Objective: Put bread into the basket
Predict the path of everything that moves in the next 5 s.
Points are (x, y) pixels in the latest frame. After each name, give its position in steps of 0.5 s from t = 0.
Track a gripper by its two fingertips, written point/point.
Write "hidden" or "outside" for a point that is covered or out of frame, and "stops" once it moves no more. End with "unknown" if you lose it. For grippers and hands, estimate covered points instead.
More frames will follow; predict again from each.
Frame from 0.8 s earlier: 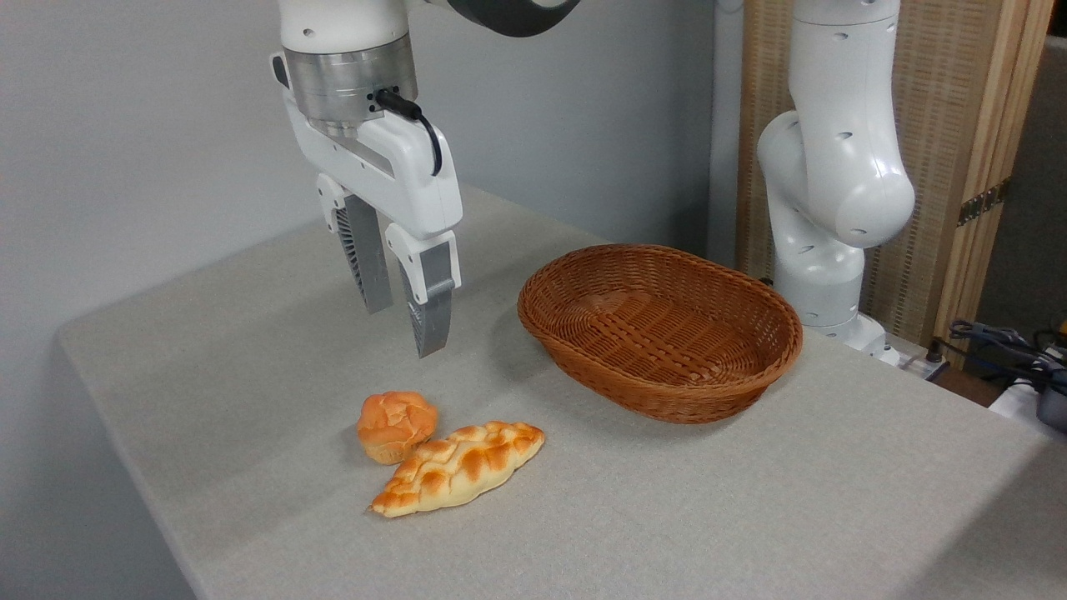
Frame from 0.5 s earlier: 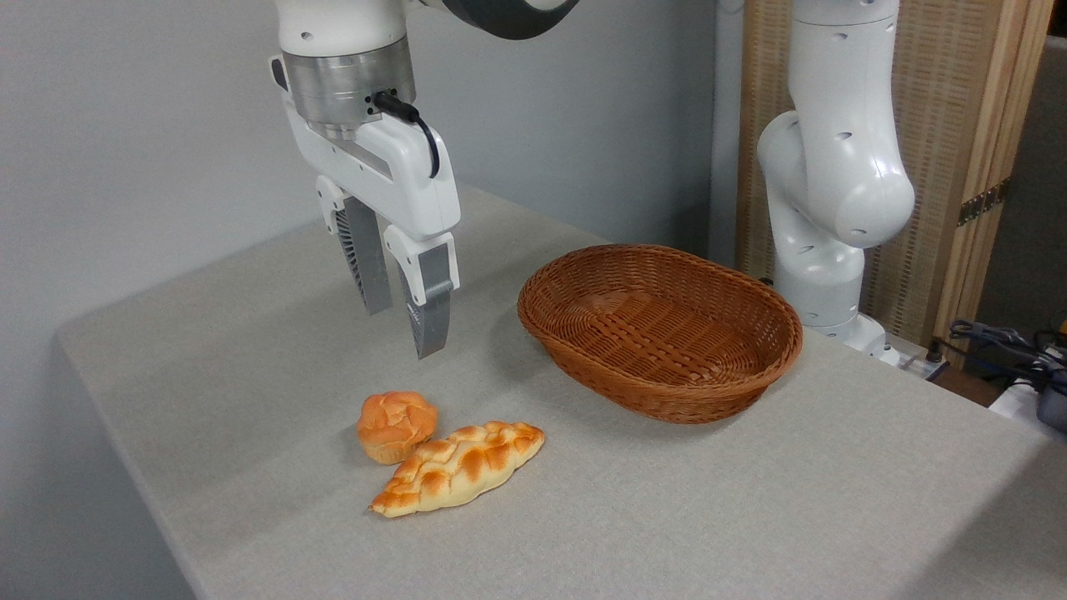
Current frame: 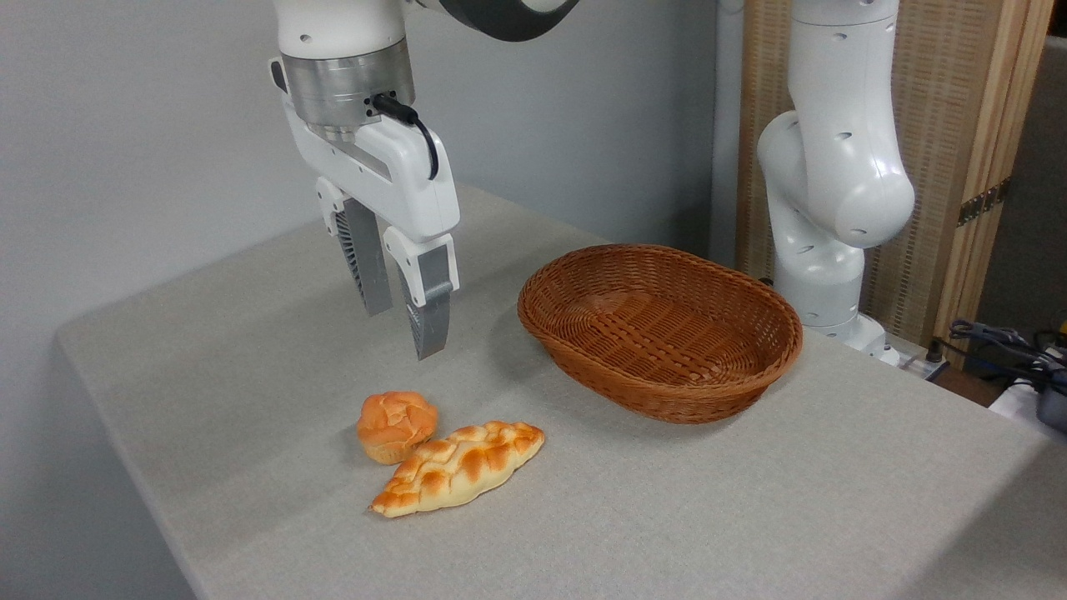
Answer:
round orange bread bun: (397, 427) (397, 427) (397, 427) (397, 427) (397, 427) (397, 427) (397, 427) (397, 427) (395, 418) (394, 418) (417, 317)
white two-finger gripper: (430, 353)/(378, 312) (430, 353)/(378, 312) (414, 362)/(365, 319) (398, 371)/(352, 327) (382, 380)/(338, 335) (393, 410)/(362, 367) (405, 440)/(385, 398) (405, 440)/(387, 402) (402, 433)/(392, 412) (398, 430)/(390, 412) (422, 323)/(412, 308)

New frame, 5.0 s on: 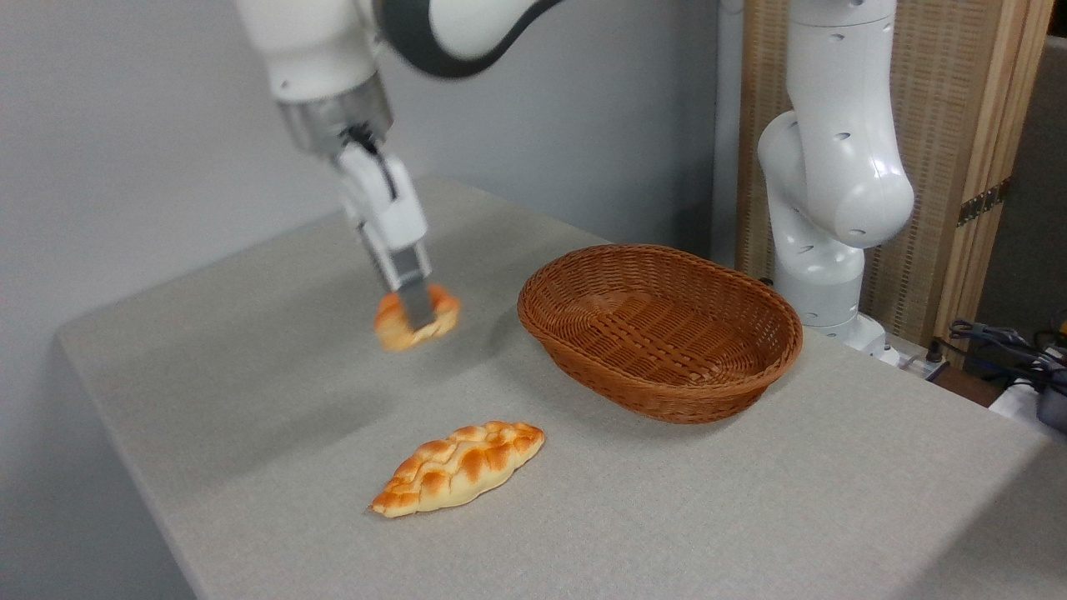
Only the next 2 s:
round orange bread bun: (417, 317) (515, 272) (571, 283) (601, 314) (610, 323)
white two-finger gripper: (422, 323)/(412, 308) (523, 278)/(510, 265) (579, 294)/(570, 280) (582, 307)/(573, 275) (491, 322)/(462, 279)

